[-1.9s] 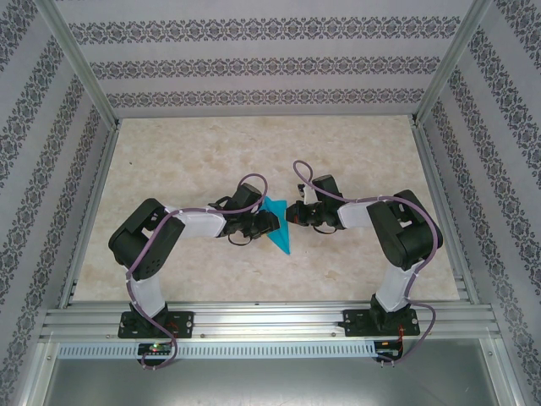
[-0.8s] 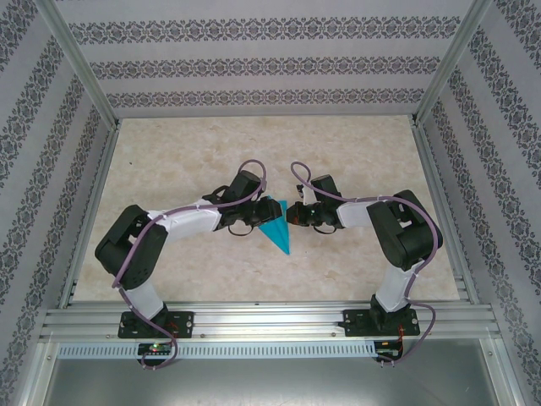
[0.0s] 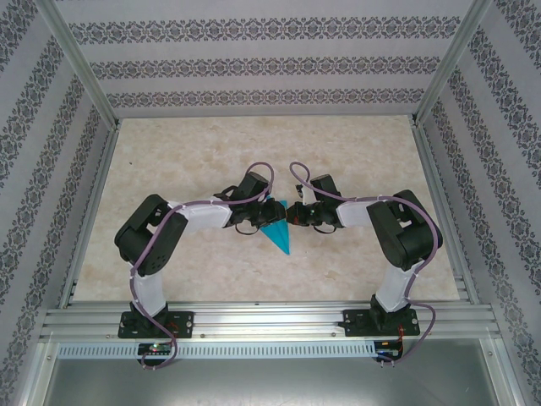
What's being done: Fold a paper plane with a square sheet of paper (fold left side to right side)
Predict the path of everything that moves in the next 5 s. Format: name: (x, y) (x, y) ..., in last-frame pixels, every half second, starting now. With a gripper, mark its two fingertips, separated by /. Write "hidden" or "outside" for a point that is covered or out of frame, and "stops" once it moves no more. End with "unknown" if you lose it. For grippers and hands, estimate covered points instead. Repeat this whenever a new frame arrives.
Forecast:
robot's right gripper: (285, 218)/(286, 218) (285, 219)/(285, 219) (285, 219)/(285, 219) (284, 218)/(285, 218) (296, 192)/(304, 193) (285, 212)/(291, 213) (279, 224)/(282, 225) (281, 236)/(283, 236) (281, 241)/(283, 241) (282, 245)/(284, 245) (283, 248)/(285, 248)

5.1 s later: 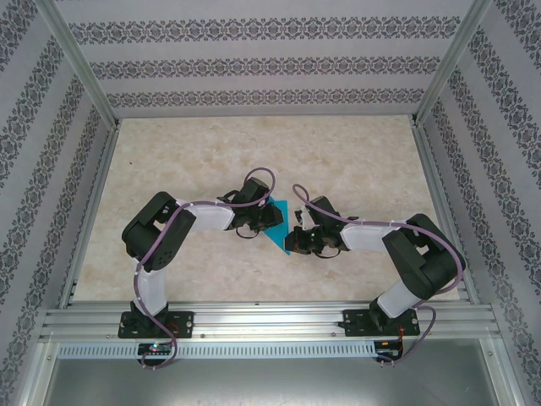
robot's left gripper: (277, 223)/(281, 221) (277, 223)/(281, 221) (277, 223)/(281, 221) (274, 214)/(278, 212) (266, 202)/(270, 201) (253, 186)/(258, 184) (272, 214)/(278, 213) (281, 218)/(286, 217) (279, 213)/(283, 212) stops

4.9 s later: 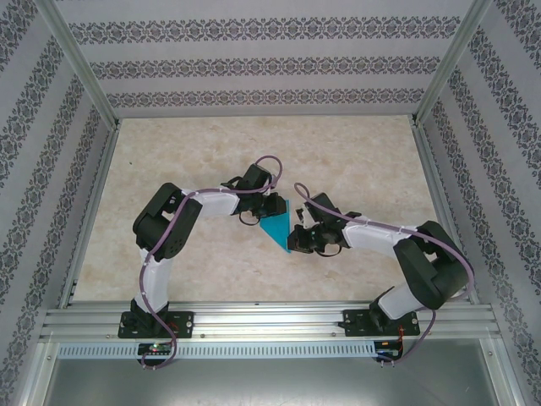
robot's right gripper: (287, 248)/(288, 248) (281, 230)/(281, 231) (279, 228)/(279, 228) (280, 231)/(281, 231) (290, 241)/(291, 241) (284, 232)/(284, 232) (278, 232)/(279, 233) (283, 237)/(283, 238) (283, 240)/(283, 241) (285, 245)/(285, 246) (288, 250)/(289, 250)

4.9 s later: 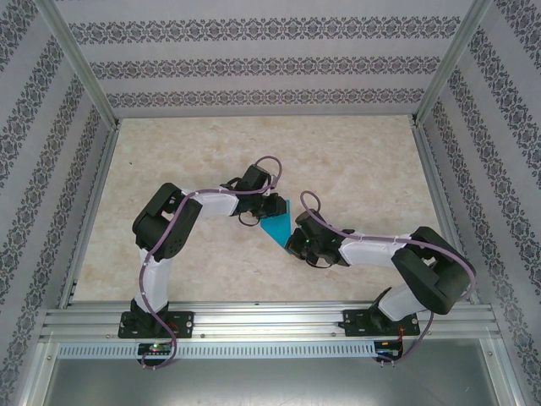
blue folded paper: (277, 221) (277, 221) (277, 221) (277, 221) (277, 221) (277, 220) (278, 219) (279, 218) (280, 218) (281, 200) (280, 178)
robot's left gripper: (279, 212)/(284, 211) (280, 212)/(284, 211) (275, 187)/(286, 183) (251, 208)/(261, 203) (254, 207)/(264, 200) (261, 210)/(271, 205) (270, 212)/(279, 207) (279, 217)/(284, 214) (283, 212)/(285, 211) (286, 199)/(286, 199) (279, 166)/(279, 166)
robot's right gripper: (288, 249)/(288, 250) (292, 255)/(293, 255) (310, 248)/(317, 252) (296, 222)/(306, 224) (281, 213)/(288, 215) (286, 211)/(286, 211) (288, 210)/(289, 210) (289, 213)/(290, 213) (296, 200)/(305, 202) (302, 201)/(317, 209) (299, 202)/(306, 208)

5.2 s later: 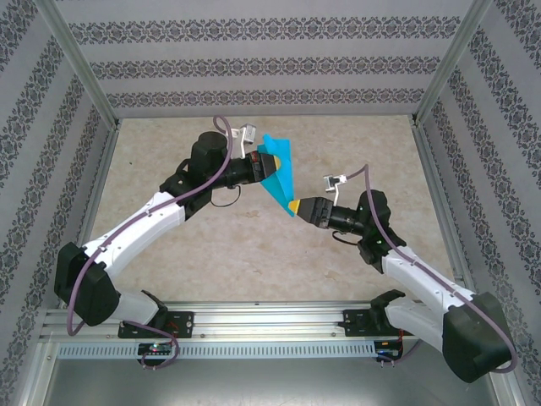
blue folded paper: (278, 172) (282, 176) (284, 180) (287, 186) (290, 200) (287, 213) (285, 217) (285, 217) (285, 217) (285, 217) (280, 220)
robot's left gripper: (279, 164)/(279, 163) (284, 167)/(284, 167) (283, 171)/(285, 170) (238, 173)/(254, 170) (167, 212)/(189, 202) (152, 217)/(175, 204) (165, 220)/(189, 209) (219, 224)/(239, 215) (254, 223)/(272, 217) (267, 222)/(283, 217) (280, 215)/(283, 214)
robot's right gripper: (289, 206)/(294, 209) (280, 199)/(282, 200) (285, 205)/(286, 205) (291, 214)/(292, 214) (305, 219)/(305, 219) (292, 233)/(296, 228) (270, 245)/(290, 233) (302, 210)/(331, 210) (316, 210)/(340, 217) (317, 213)/(338, 221) (317, 217)/(339, 225)

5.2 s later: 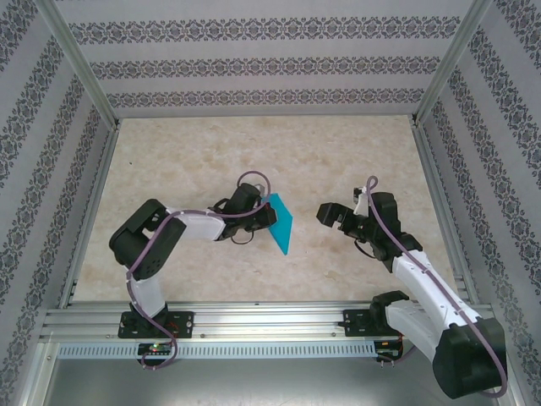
blue folded paper: (278, 221) (277, 220) (276, 220) (275, 222) (276, 226) (280, 232) (282, 237) (284, 242) (286, 247) stops
robot's left gripper: (274, 217)/(275, 217) (270, 212)/(270, 212) (272, 216)/(272, 216) (271, 219)/(271, 219) (258, 218)/(270, 221) (255, 225)/(269, 231) (265, 246)/(280, 256) (270, 250)/(286, 262) (272, 251)/(290, 264) (274, 256)/(290, 269) (278, 259)/(294, 273)
robot's right gripper: (318, 211)/(337, 220) (300, 207)/(309, 211) (287, 207)/(290, 207) (286, 210)/(287, 210) (286, 216)/(286, 216) (290, 221)/(290, 221) (292, 221)/(292, 222) (291, 226)/(291, 226) (298, 241)/(298, 241) stops

